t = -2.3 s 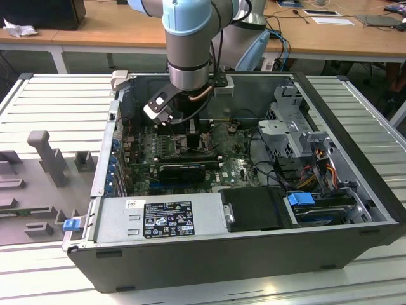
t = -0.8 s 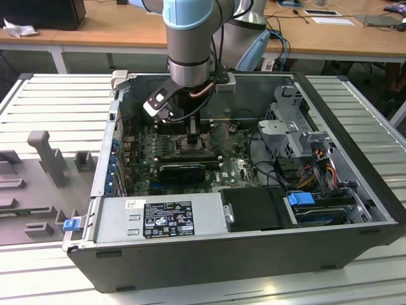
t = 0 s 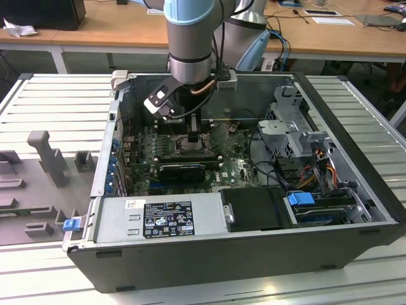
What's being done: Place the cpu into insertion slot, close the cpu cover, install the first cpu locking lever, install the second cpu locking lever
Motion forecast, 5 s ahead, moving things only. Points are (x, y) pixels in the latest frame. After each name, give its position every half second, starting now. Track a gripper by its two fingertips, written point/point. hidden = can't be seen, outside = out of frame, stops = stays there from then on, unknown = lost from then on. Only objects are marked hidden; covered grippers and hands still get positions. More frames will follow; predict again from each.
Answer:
gripper: (194, 142)/(193, 142) (195, 141)/(195, 140) (198, 140)/(198, 140) (198, 140)/(198, 140) (200, 139)/(200, 139) stops

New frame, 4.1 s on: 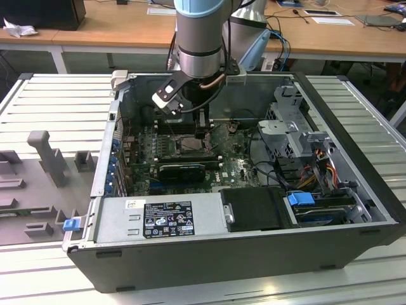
gripper: (200, 138)/(200, 138) (201, 138)/(201, 137) (202, 137)/(202, 137) (202, 134)/(202, 133) (204, 131)/(204, 131) (206, 130)/(206, 129) (206, 129)/(206, 129) (215, 128)/(215, 128) (220, 128)/(220, 128) (223, 128)/(223, 128) (224, 128)/(224, 128)

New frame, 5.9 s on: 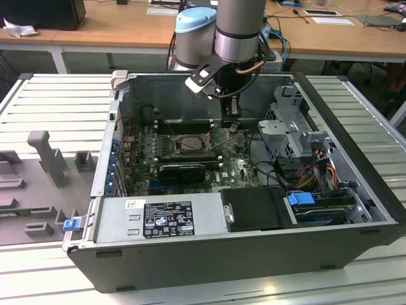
metal CPU socket cover: (217, 136) (217, 136) (217, 136) (217, 136) (217, 136) (217, 136) (217, 136) (216, 136) (215, 134) (212, 133) (209, 132)
gripper: (226, 128)/(226, 128) (227, 128)/(227, 128) (228, 128)/(228, 128) (232, 128)/(232, 128) (237, 130)/(237, 130) (237, 133)/(236, 133) (234, 133)/(234, 133) (231, 133)/(231, 133) (228, 134)/(228, 133) (224, 134)/(224, 133) (220, 134)/(220, 134)

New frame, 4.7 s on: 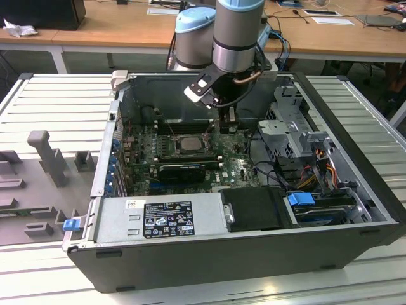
metal CPU socket cover: (211, 133) (208, 132) (206, 132) (198, 137) (192, 144) stops
gripper: (223, 134)/(223, 133) (219, 134)/(218, 134) (214, 134)/(214, 134) (209, 135)/(209, 134) (207, 138)/(207, 138) (199, 139)/(199, 138) (194, 139)/(194, 138) (192, 139)/(192, 138) (192, 137)/(192, 137) stops

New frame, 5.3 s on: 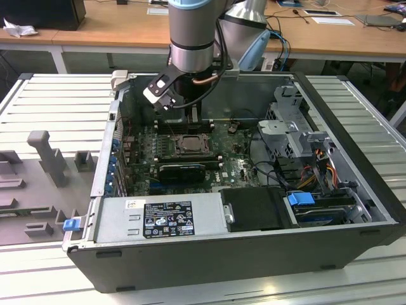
gripper: (193, 134)/(192, 134) (193, 132)/(193, 132) (193, 130)/(193, 130) (193, 127)/(193, 127) (193, 126)/(193, 126) (192, 126)/(192, 126) (191, 126)/(191, 126) stops

